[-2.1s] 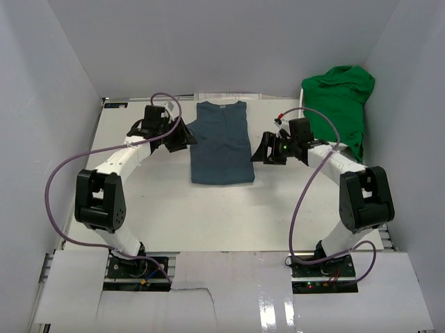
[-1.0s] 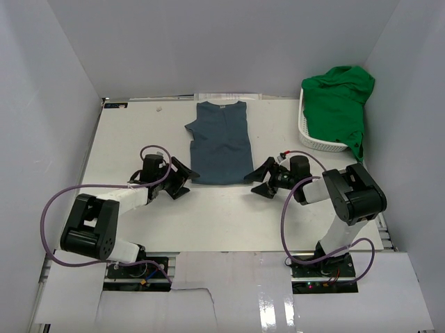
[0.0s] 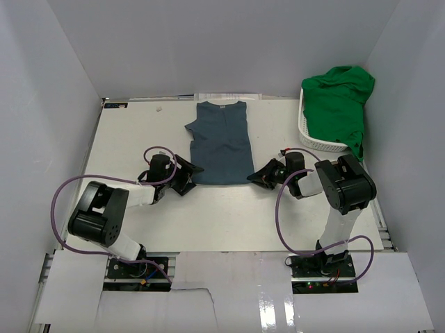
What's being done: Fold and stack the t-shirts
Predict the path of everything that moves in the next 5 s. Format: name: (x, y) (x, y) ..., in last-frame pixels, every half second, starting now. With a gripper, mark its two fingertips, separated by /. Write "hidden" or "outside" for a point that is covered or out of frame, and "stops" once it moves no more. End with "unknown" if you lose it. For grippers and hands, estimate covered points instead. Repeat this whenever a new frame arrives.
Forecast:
blue t-shirt: (221, 144) (221, 144) (221, 144) (221, 146) (220, 159) (224, 177) (227, 179) (227, 174) (227, 170) (226, 166) (225, 157)
robot's left gripper: (195, 184)/(203, 170) (195, 185)/(201, 172) (197, 183)/(200, 176) (199, 180)/(199, 180) (196, 194)/(196, 194) (196, 214)/(196, 214) (195, 219)/(195, 219) (194, 209)/(194, 209) (196, 186)/(196, 186) (195, 162)/(195, 162) (199, 143)/(199, 143)
robot's right gripper: (248, 177)/(248, 178) (248, 177)/(248, 178) (248, 178)/(248, 178) (248, 179)/(248, 179) (251, 190)/(251, 190) (257, 216)/(257, 216) (259, 222)/(260, 223) (258, 213)/(259, 213) (256, 191)/(256, 191) (253, 168)/(253, 168) (251, 154)/(251, 154)

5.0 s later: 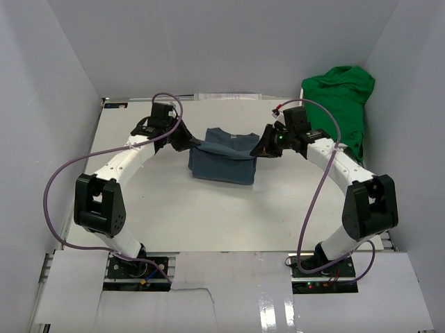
blue t-shirt: (225, 157) (226, 151) (227, 145) (229, 140) (232, 135) (232, 134) (232, 134) (232, 134) (231, 150) (227, 196) (227, 203)
robot's left gripper: (199, 143)/(199, 143) (204, 131)/(204, 131) (206, 121)/(206, 121) (210, 119)/(210, 119) (210, 114)/(216, 110) (200, 110)/(210, 104) (208, 113)/(218, 110) (215, 123)/(223, 121) (216, 139)/(225, 138) (202, 186)/(213, 184) (192, 191)/(204, 189)
robot's right gripper: (251, 154)/(251, 154) (254, 144)/(254, 144) (254, 127)/(255, 127) (256, 129)/(257, 129) (256, 117)/(262, 121) (258, 117)/(267, 121) (256, 123)/(267, 128) (253, 128)/(260, 132) (253, 145)/(254, 145) (252, 189)/(252, 189) (250, 192)/(261, 194)

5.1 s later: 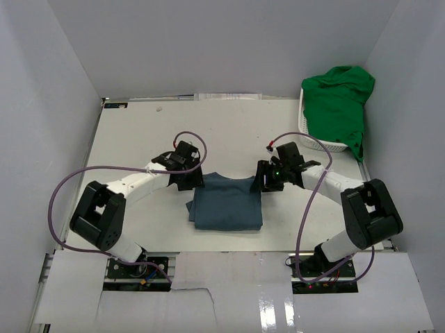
robot's left gripper: (192, 188)/(204, 185) (215, 186)/(215, 186) (234, 208)/(234, 208) (233, 219)/(233, 219) (235, 221)/(235, 221) (236, 221)/(236, 221) (235, 220)/(235, 220) (240, 189)/(240, 189) (235, 192)/(235, 192) (235, 191)/(235, 191) (212, 167)/(212, 167)
robot's right gripper: (251, 189)/(262, 190) (251, 186)/(251, 186) (232, 194)/(232, 194) (227, 195)/(227, 195) (216, 184)/(216, 184) (213, 189)/(213, 189) (228, 166)/(228, 166) (246, 201)/(246, 201) (242, 212)/(242, 212) (243, 228)/(243, 228) (245, 225)/(245, 225)

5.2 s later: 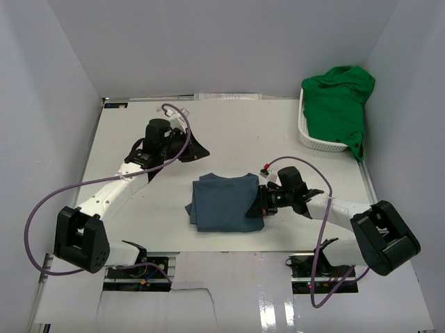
blue t-shirt: (227, 204) (227, 204) (227, 204) (227, 205) (227, 205) (227, 205) (227, 205) (227, 204) (229, 204) (230, 204) (211, 191)
robot's left gripper: (209, 153)/(209, 153) (204, 188)/(204, 188) (213, 217)/(213, 217) (208, 229)/(208, 229) (202, 204)/(208, 203) (176, 218)/(195, 209) (185, 217)/(202, 208) (195, 206)/(208, 199) (203, 205)/(204, 204) (205, 203)/(205, 203) (182, 187)/(182, 187)
robot's right gripper: (246, 215)/(246, 215) (247, 209)/(247, 209) (247, 211)/(247, 211) (246, 211)/(246, 211) (246, 211)/(246, 211) (246, 210)/(246, 210) (246, 210)/(246, 210) (245, 210)/(245, 210) (245, 210)/(245, 210) (244, 191)/(248, 191) (247, 186)/(262, 183)

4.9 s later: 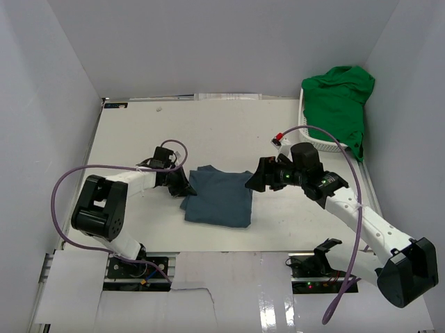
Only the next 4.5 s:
blue t-shirt: (218, 198) (194, 174) (176, 145) (150, 122) (137, 115) (124, 115) stops
robot's left gripper: (194, 194)/(194, 194) (171, 172)/(171, 172) (156, 145)/(156, 145) (130, 124)/(130, 124) (116, 119)/(116, 119) (103, 120)/(103, 120) (100, 121)/(103, 120) (89, 124)/(106, 118) (100, 105)/(121, 100) (129, 135)/(149, 127)
robot's right gripper: (245, 184)/(259, 182) (248, 185)/(263, 181) (248, 187)/(262, 183) (246, 192)/(258, 187) (243, 194)/(254, 191) (242, 187)/(255, 183) (242, 187)/(255, 184) (245, 192)/(257, 189) (245, 191)/(257, 187) (248, 180)/(262, 175)

